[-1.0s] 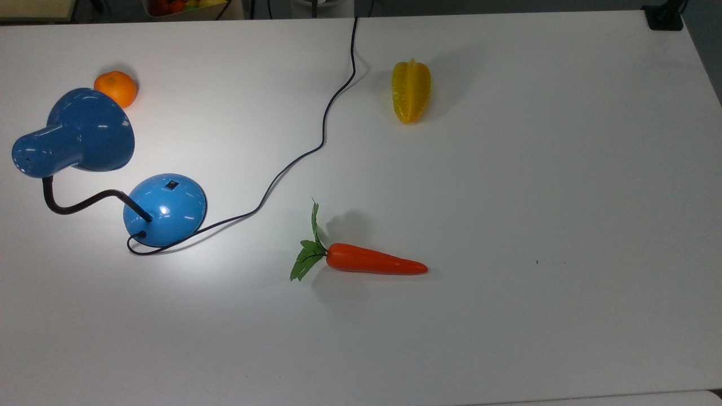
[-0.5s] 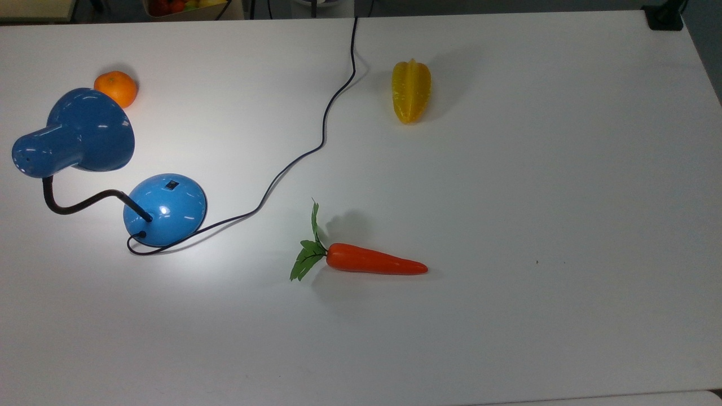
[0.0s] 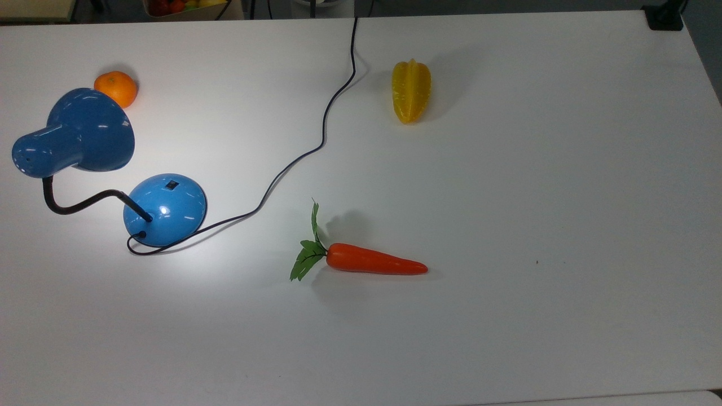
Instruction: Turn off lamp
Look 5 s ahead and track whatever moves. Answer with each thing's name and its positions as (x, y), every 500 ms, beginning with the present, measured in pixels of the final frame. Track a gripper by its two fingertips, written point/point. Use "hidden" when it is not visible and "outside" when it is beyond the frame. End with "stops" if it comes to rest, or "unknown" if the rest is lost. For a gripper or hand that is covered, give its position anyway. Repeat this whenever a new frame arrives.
gripper: (247, 8)/(309, 12) (262, 14)/(296, 17) (278, 17)/(278, 17) (251, 36)/(251, 36) (216, 95)/(217, 95) (199, 141)/(199, 141) (198, 162)/(198, 162) (192, 179)/(193, 179) (176, 182)/(176, 182) stops

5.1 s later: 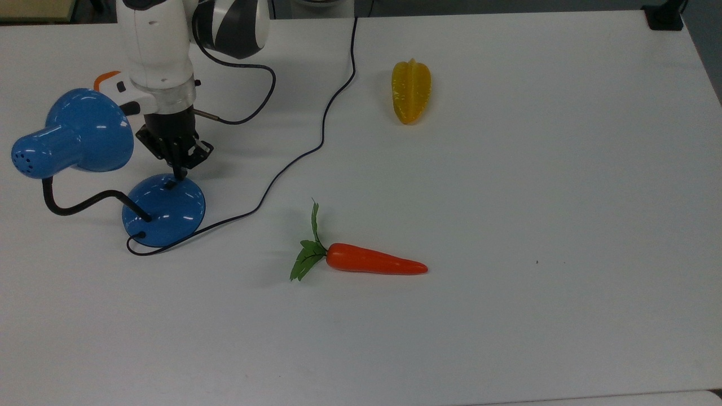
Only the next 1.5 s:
gripper: (180, 178)/(180, 179) (229, 146)/(229, 147) (274, 78)/(274, 78) (288, 30)/(302, 31)

